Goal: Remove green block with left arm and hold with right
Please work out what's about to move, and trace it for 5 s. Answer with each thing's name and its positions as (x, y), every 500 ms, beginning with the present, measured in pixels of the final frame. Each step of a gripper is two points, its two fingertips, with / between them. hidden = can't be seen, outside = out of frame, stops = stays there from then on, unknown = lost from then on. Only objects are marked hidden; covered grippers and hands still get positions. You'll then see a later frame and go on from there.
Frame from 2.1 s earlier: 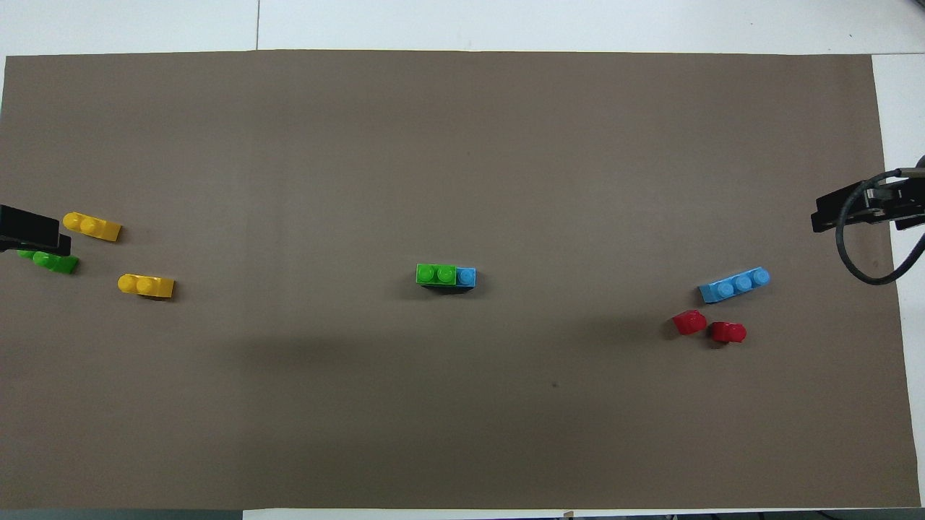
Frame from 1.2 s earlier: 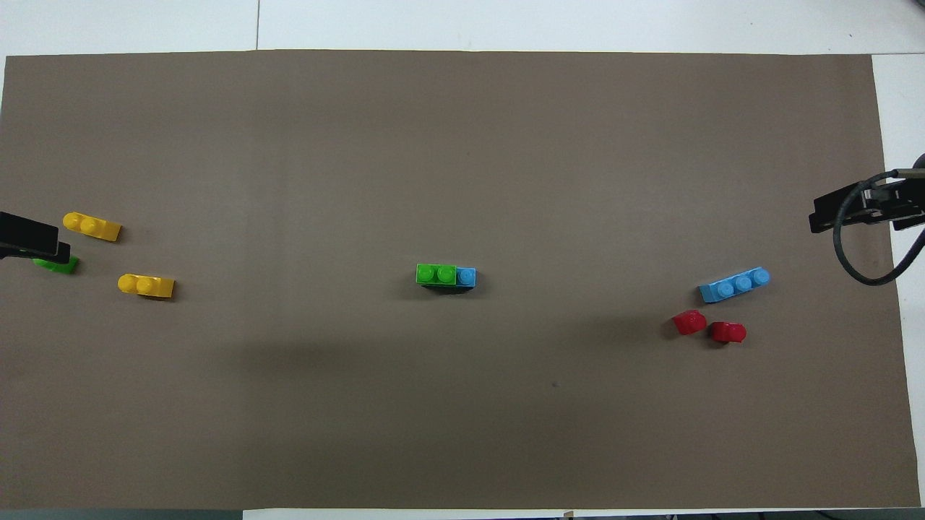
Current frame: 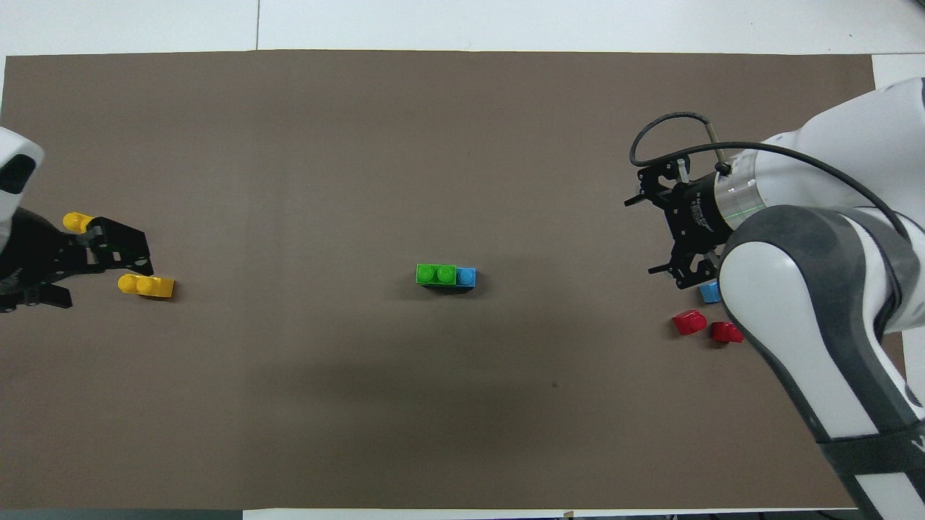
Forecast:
green toy block: (437, 274) (437, 274) (437, 274) (437, 274) (437, 274) (437, 274) (435, 270) (435, 269) (436, 269) (437, 269) (400, 255)
robot's left gripper: (141, 266)/(63, 295) (252, 272)/(204, 332) (327, 271)/(316, 339) (383, 255)/(386, 315) (405, 256)/(411, 313) (410, 249)/(419, 303) (417, 251)/(426, 303) (419, 251)/(427, 303) (424, 260)/(428, 281) (425, 260)/(428, 279) (396, 244)/(401, 265)
robot's right gripper: (654, 266)/(632, 205) (578, 272)/(569, 213) (528, 274)/(527, 217) (507, 284)/(507, 231) (482, 289)/(483, 238) (470, 294)/(472, 244) (466, 283)/(467, 256) (466, 279)/(466, 260) stops

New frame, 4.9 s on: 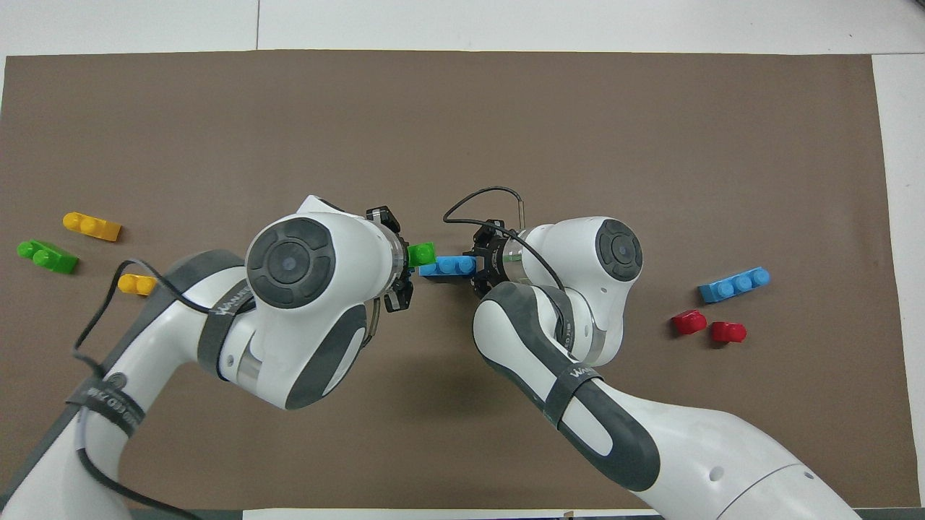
green toy block: (410, 256) (314, 253) (218, 251) (161, 233) (168, 218) (175, 212) (183, 214) stops
blue toy block: (448, 267) (550, 241) (652, 216) (713, 249) (686, 253) (676, 245) stops
robot's left gripper: (403, 246)/(407, 267) (298, 241)/(301, 266) (205, 233)/(203, 259) (152, 218)/(150, 241) (159, 203)/(156, 223) (172, 198)/(168, 216) (177, 199)/(171, 216) (181, 186)/(164, 230) (157, 172)/(136, 222) (138, 198)/(83, 230) (84, 246)/(12, 256)
robot's right gripper: (468, 274)/(467, 256) (530, 231)/(526, 212) (677, 213)/(667, 194) (732, 246)/(722, 228) (704, 250)/(696, 234) (692, 244)/(686, 227) (690, 241)/(685, 223) (704, 242)/(690, 198) (777, 230)/(734, 182) (858, 219)/(785, 203) (880, 238)/(801, 233)

